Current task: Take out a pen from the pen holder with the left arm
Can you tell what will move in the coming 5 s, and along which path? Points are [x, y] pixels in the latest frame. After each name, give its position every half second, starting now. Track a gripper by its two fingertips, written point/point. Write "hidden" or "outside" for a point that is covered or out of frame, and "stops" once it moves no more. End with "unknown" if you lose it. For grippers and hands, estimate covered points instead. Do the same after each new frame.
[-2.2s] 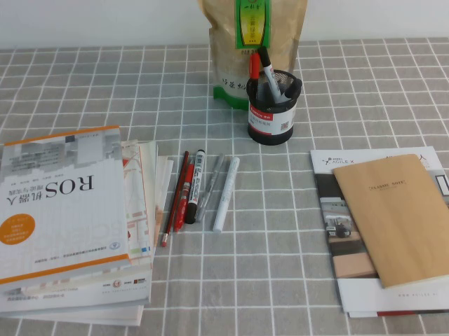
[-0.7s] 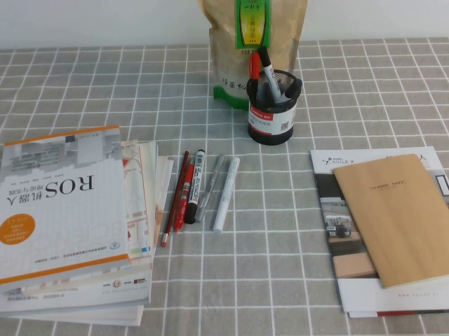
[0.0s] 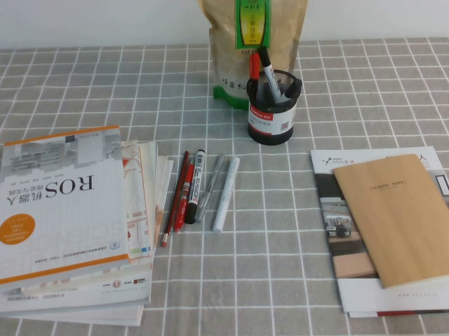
black robot gripper: outside outside [74, 124]/[63, 175] [84, 122]/[82, 168] [110, 114]/[121, 151] [178, 88]/[186, 116] [250, 87]/[235, 113] [293, 106]/[271, 137] [314, 106]/[293, 140] [312, 95]/[296, 132] [306, 86]/[295, 127]

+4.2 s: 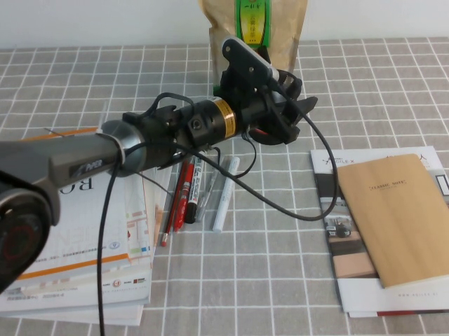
white marker with black cap: [280, 108] [283, 107] [286, 106] [288, 105] [281, 63] [224, 24] [202, 126] [189, 189] [191, 194] [193, 198] [193, 198]
black mesh pen holder: [272, 108] [275, 110] [278, 112] stops
black-capped whiteboard marker: [195, 186] [195, 186] [195, 186] [195, 186] [195, 186] [195, 186] [195, 186] [197, 186] [201, 185] [205, 183] [205, 183]
black robot gripper: [316, 101]/[296, 134] [310, 92]/[295, 130] [304, 83]/[294, 125] [297, 74]/[293, 120] [305, 23]/[300, 71] outside outside [225, 140]/[201, 155] [224, 140]/[202, 156] [223, 139]/[202, 158] [171, 205]/[155, 221]

